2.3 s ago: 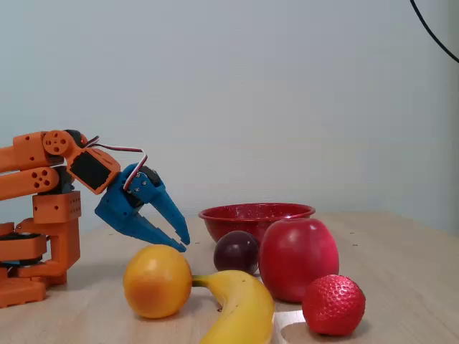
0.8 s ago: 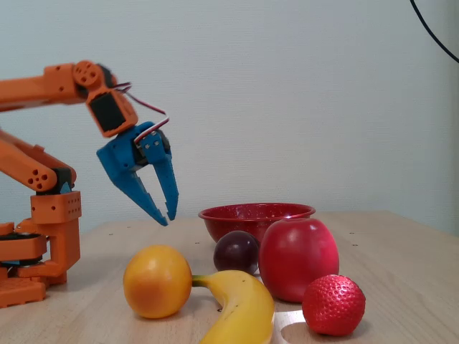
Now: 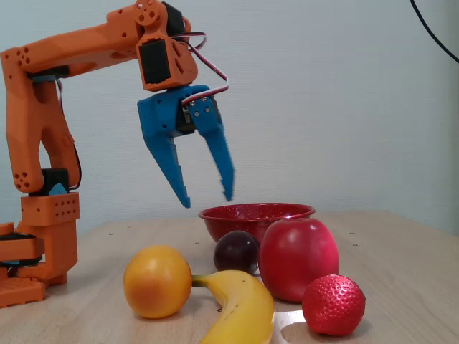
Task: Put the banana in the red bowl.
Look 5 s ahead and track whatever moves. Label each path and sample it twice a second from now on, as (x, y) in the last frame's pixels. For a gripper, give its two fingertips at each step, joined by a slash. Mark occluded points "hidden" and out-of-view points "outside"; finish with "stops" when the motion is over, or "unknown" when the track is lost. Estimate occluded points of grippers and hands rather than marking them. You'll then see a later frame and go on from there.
yellow banana: (240, 312) (240, 312) (240, 312) (240, 312) (240, 312) (240, 312) (240, 312) (240, 312) (232, 313) (219, 315) (195, 313)
blue gripper: (188, 206)/(229, 200) (196, 247)/(278, 226) (205, 288)/(327, 251) (202, 316)/(333, 288) (204, 331)/(334, 311) (205, 334)/(326, 322) (205, 334)/(312, 331) (204, 335)/(297, 339) (202, 334)/(282, 343) (203, 326)/(268, 343) (187, 318)/(242, 340)

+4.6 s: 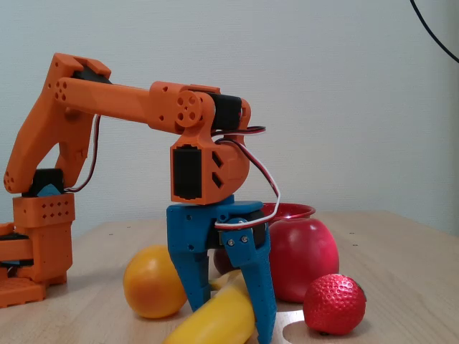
yellow banana: (216, 315) (190, 313) (164, 288) (185, 197) (216, 135) (228, 140) (229, 176) (228, 198) (222, 200) (217, 200) (217, 199)
blue gripper: (203, 325)/(265, 343) (182, 316)/(236, 339) (167, 283)/(218, 308) (184, 208)/(237, 213) (218, 154)/(259, 139) (237, 157)/(264, 129) (236, 192)/(258, 166) (237, 212)/(257, 187) (242, 196)/(256, 178) (241, 166)/(246, 160) (229, 172)/(233, 165)

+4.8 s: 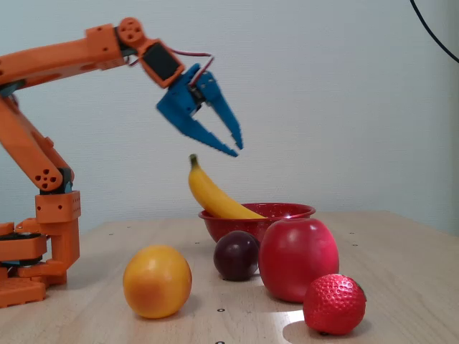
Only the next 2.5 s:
yellow banana: (217, 199) (217, 200) (220, 200) (223, 200) (221, 200) (227, 200)
blue gripper: (237, 156)/(241, 148) (217, 197)/(220, 190) (201, 231)/(203, 223) (195, 239)/(197, 231) (184, 252)/(187, 245) (184, 252)/(187, 245)

